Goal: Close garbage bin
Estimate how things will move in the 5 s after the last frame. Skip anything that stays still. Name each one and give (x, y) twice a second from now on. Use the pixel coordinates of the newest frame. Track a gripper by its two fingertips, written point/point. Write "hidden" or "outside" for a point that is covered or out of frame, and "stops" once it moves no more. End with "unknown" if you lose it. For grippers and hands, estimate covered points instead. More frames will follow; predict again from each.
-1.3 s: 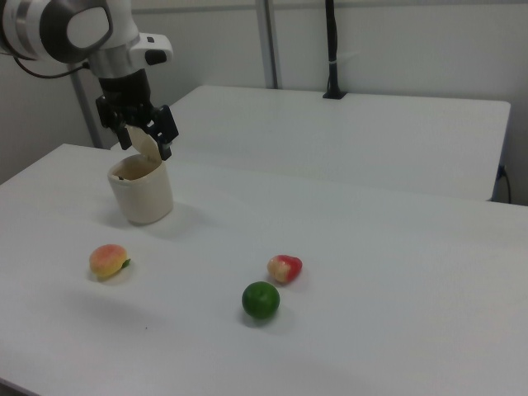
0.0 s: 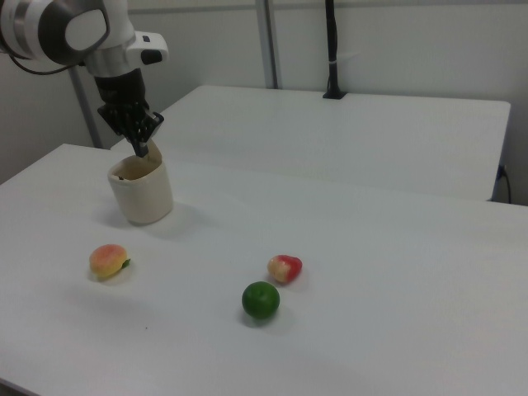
cream garbage bin lid: (142, 143) (142, 143) (142, 143) (142, 143) (142, 143) (142, 143) (140, 146) (136, 153) (135, 160) (135, 167) (134, 168)
black robot gripper: (139, 155)/(144, 156) (139, 138)/(143, 138) (139, 123)/(143, 124) (142, 120)/(146, 120) (146, 117)/(150, 117) (144, 125)/(148, 125) (139, 136)/(143, 136) (131, 150)/(134, 151) (126, 160)/(130, 161) (122, 169)/(126, 170) (121, 172)/(125, 172)

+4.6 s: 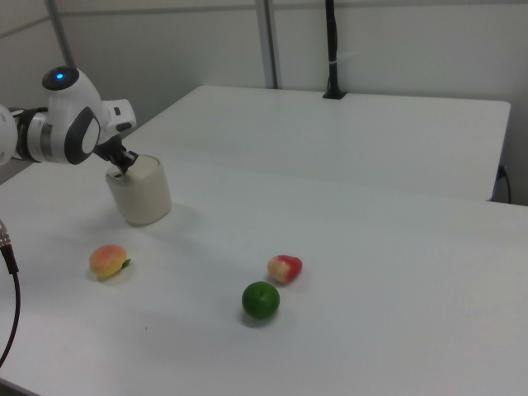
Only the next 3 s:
black robot gripper: (121, 172)/(125, 172) (121, 172)/(125, 172) (112, 164)/(122, 167) (95, 151)/(119, 159) (84, 140)/(118, 152) (96, 143)/(133, 154) (108, 146)/(149, 156)

